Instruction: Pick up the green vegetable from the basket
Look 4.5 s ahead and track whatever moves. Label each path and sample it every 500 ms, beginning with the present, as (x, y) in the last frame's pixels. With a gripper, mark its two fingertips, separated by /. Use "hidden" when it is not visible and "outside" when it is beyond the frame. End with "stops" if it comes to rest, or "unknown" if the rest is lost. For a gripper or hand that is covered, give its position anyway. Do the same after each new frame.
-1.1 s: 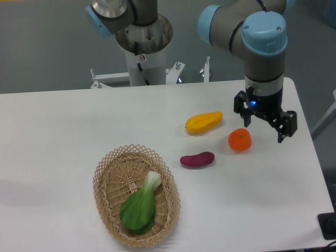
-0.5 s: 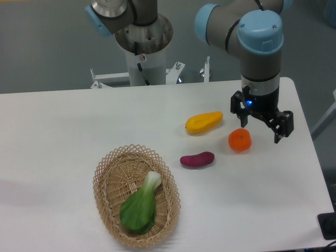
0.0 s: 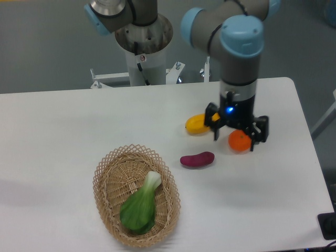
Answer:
green bok choy: (140, 207) (140, 207) (140, 207) (140, 207) (140, 207) (139, 206) (139, 207) (151, 207) (181, 196) (221, 177)
gripper: (251, 145)/(218, 136) (212, 172)/(179, 166) (177, 179)/(149, 169) (162, 184)/(136, 172) (162, 188)/(137, 176) (157, 186)/(141, 178) (153, 186)/(147, 182) (164, 185)/(157, 181) (197, 172)/(189, 169) (240, 153)/(232, 148)

